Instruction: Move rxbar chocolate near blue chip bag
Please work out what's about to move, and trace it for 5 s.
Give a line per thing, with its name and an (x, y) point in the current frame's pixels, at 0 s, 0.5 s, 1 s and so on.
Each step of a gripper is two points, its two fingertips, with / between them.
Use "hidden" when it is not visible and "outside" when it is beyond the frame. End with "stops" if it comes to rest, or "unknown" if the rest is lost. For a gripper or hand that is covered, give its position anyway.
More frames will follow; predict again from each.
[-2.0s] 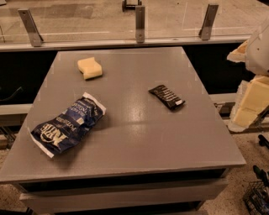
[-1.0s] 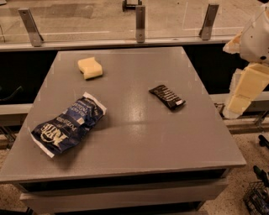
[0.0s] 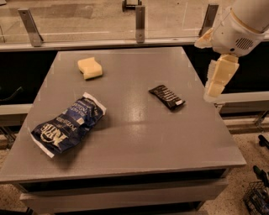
robot gripper with yellow fingers: (195, 45)/(208, 100) (190, 51)/(205, 102) (185, 64)/(198, 104) (185, 83)/(193, 103) (188, 96)/(191, 99) (187, 90)/(190, 93) (185, 84)/(187, 86) (180, 84)/(183, 87) (176, 87)/(178, 91) (174, 91)/(176, 95) (171, 95)/(174, 99)

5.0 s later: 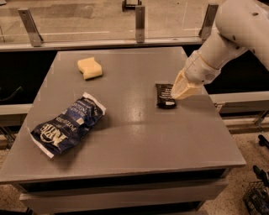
robot gripper with yellow fingers: (171, 95)/(174, 99) (168, 96)/(171, 99) (169, 90)/(171, 93) (170, 82)/(173, 85) (171, 79)/(174, 82) (165, 67)/(184, 93) (162, 53)/(192, 99) (156, 57)/(191, 98) (148, 63)/(190, 98) (140, 69)/(189, 97) (142, 79)/(188, 100)

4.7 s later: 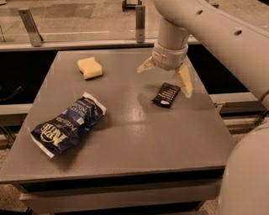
black rxbar chocolate bar: (167, 95) (167, 95) (167, 95) (167, 95) (169, 96) (166, 99) (163, 105) (157, 110) (147, 114) (136, 116) (124, 118)
robot gripper with yellow fingers: (138, 71)/(189, 97) (144, 82)/(187, 101) (150, 88)/(185, 101) (157, 90)/(182, 100) (163, 92)/(179, 99) (160, 96)/(177, 103) (156, 102)/(174, 109) (150, 105)/(170, 114) (139, 108)/(160, 116) (128, 110)/(149, 118) (115, 112)/(137, 118)

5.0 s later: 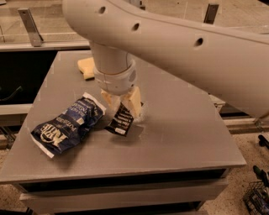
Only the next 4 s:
black rxbar chocolate bar: (124, 118) (115, 117) (111, 116) (111, 115) (111, 114) (112, 115) stops
robot gripper with yellow fingers: (115, 112)/(137, 118) (106, 111)/(128, 117) (102, 110)/(123, 116) (101, 109)/(121, 115) (101, 108)/(120, 113) (96, 98)/(137, 111) (91, 87)/(154, 109) (116, 76)/(174, 106) (150, 64)/(198, 105)

